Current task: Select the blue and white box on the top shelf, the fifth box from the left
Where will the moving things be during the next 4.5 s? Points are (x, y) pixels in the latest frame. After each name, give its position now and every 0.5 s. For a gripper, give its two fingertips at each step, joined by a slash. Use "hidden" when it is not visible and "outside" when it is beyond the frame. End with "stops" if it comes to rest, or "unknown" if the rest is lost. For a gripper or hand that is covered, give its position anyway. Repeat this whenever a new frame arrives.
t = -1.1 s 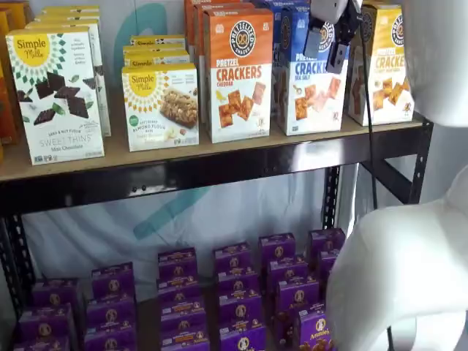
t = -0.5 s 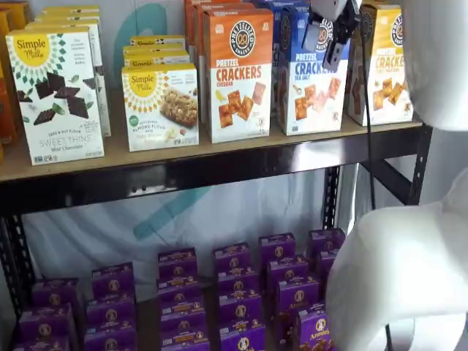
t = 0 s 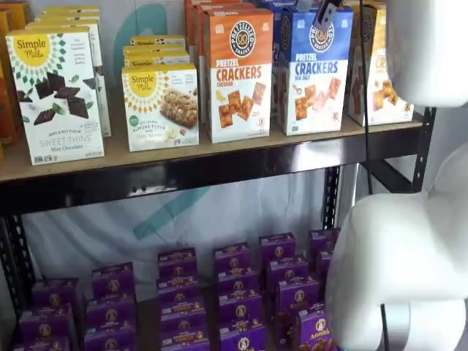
blue and white pretzel cracker box: (317, 71) (317, 71) (317, 71) (317, 71) (317, 71) (318, 72) (322, 73) (330, 77) (339, 80) (344, 83)
robot gripper: (302, 10)/(320, 29) (303, 0)/(317, 12) (306, 7)/(318, 21) (312, 18)/(322, 32) (315, 27)/(326, 41) (316, 32)/(324, 45) (320, 34)/(327, 46) (331, 34)/(339, 46) (342, 34)/(350, 47) (348, 34)/(357, 48)

